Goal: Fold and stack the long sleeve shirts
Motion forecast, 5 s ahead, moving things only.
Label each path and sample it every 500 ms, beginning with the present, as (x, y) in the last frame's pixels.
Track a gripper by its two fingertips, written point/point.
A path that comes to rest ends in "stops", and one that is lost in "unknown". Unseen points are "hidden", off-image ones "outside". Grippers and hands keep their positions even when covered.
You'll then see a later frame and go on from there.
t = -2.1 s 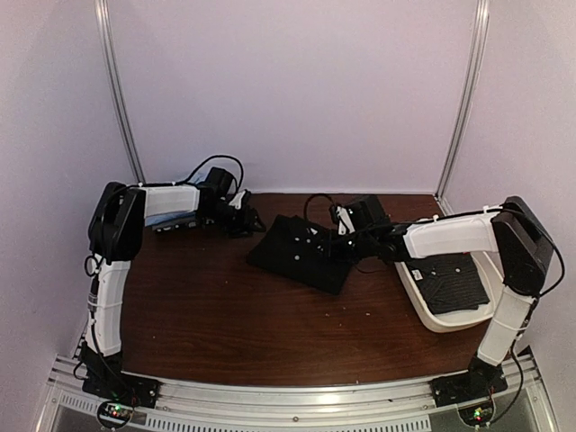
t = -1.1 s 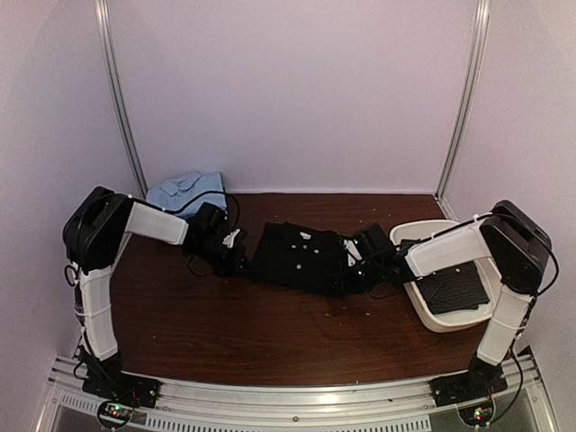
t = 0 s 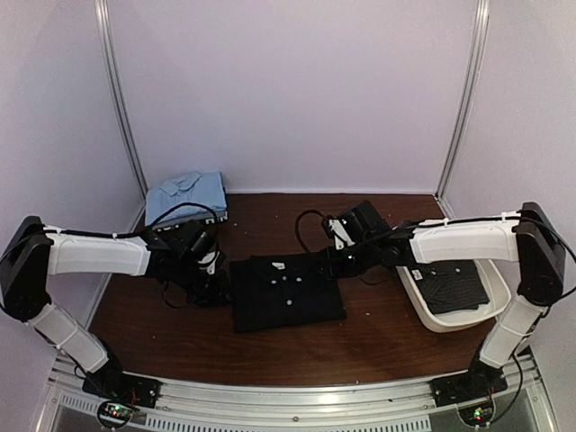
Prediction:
stack of folded light blue and printed shirts: (186, 201) (186, 201) (186, 201) (186, 201) (186, 201) (186, 201) (186, 201) (186, 200) (186, 202) (189, 216) (196, 232)
robot's left gripper: (227, 304)/(235, 302) (233, 289)/(241, 288) (235, 291)/(242, 290) (210, 262)/(218, 259) (195, 236)/(201, 228) (196, 243)/(201, 234) (199, 232)/(203, 223) (202, 226)/(204, 220) (202, 225)/(202, 224) (197, 244)/(197, 244) (207, 265)/(207, 265)
robot's right gripper: (313, 270)/(325, 270) (312, 269)/(321, 269) (320, 257)/(328, 258) (299, 254)/(316, 253) (307, 244)/(339, 243) (331, 217)/(363, 219) (366, 193)/(396, 198) (373, 195)/(404, 199) (371, 198)/(402, 201) (356, 209)/(387, 209) (343, 230)/(373, 229)

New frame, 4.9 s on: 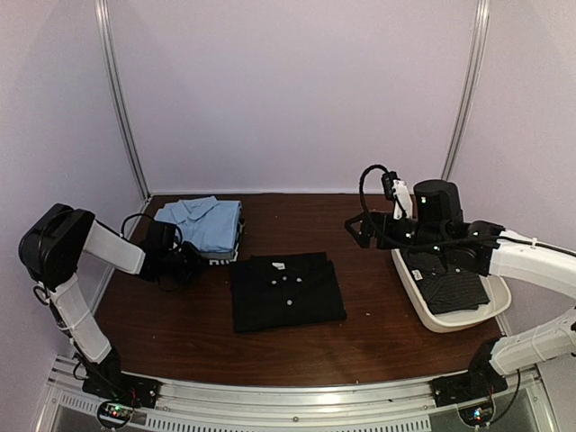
black button-up shirt: (286, 292) (286, 292) (287, 292) (287, 292) (289, 292) (292, 290) (291, 264) (255, 234) (209, 213) (191, 219) (194, 229)
robot's left gripper: (206, 263)/(207, 263) (208, 270)/(209, 268) (216, 278)/(228, 268) (233, 297)/(247, 290) (243, 296)/(252, 292) (251, 293)/(252, 292) (254, 257)/(255, 257) (216, 220)/(217, 220) (171, 206)/(171, 205) (153, 214)/(154, 214) (150, 231)/(159, 226)
robot's right gripper: (346, 224)/(376, 224) (336, 256)/(365, 254) (333, 270)/(359, 269) (330, 288)/(353, 287) (321, 284)/(338, 283) (331, 287)/(331, 287) (330, 256)/(330, 256) (294, 211)/(295, 211) (240, 206)/(241, 206) (226, 215)/(226, 215) (239, 224)/(245, 227)

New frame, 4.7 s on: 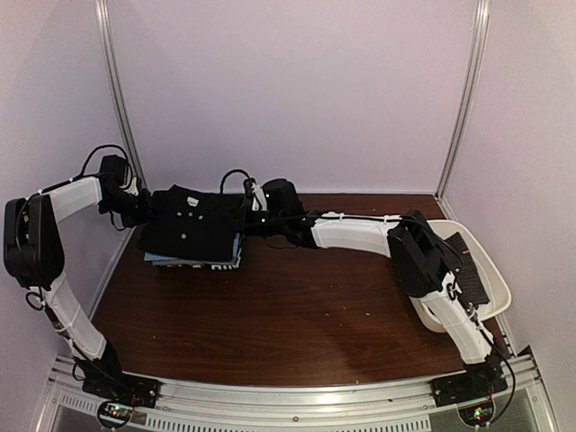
black button-up shirt: (190, 224) (195, 231) (195, 231) (195, 231) (195, 231) (195, 231) (192, 230) (190, 230) (164, 221) (153, 217) (153, 217)
stack of folded light blue and printed shirts: (197, 235) (197, 235) (197, 235) (197, 235) (197, 235) (196, 235) (194, 235) (191, 235) (165, 227) (154, 223) (154, 223)
robot's left gripper: (156, 217)/(156, 217) (142, 230)/(157, 222) (152, 202)/(172, 193) (213, 202)/(235, 197) (267, 250)/(291, 249) (271, 254)/(294, 254) (258, 253)/(281, 254) (244, 249)/(266, 250) (208, 237)/(228, 238) (204, 233)/(224, 234) (236, 220)/(258, 224)
robot's right gripper: (229, 221)/(229, 221) (243, 224)/(254, 227) (255, 198)/(279, 200) (295, 197)/(323, 196) (316, 204)/(345, 203) (323, 207)/(353, 206) (327, 207)/(357, 207) (328, 206)/(358, 206) (329, 210)/(358, 210) (333, 214)/(363, 214) (338, 212)/(368, 212)

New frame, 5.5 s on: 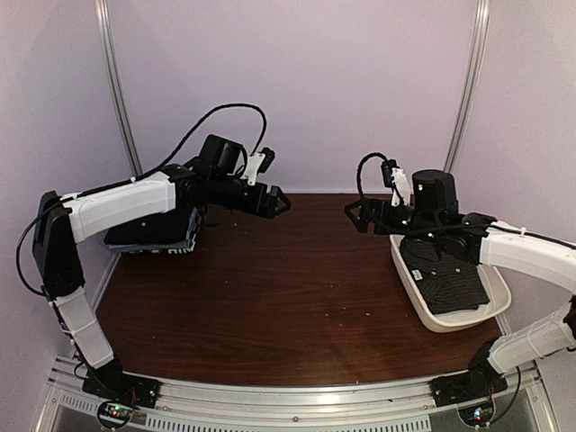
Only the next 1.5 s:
robot's left gripper: (265, 201)/(289, 206) (237, 198)/(263, 203) (222, 197)/(254, 198) (218, 194)/(251, 195)
robot's right gripper: (347, 209)/(376, 209) (363, 200)/(393, 204) (368, 198)/(399, 203) (370, 197)/(402, 202)

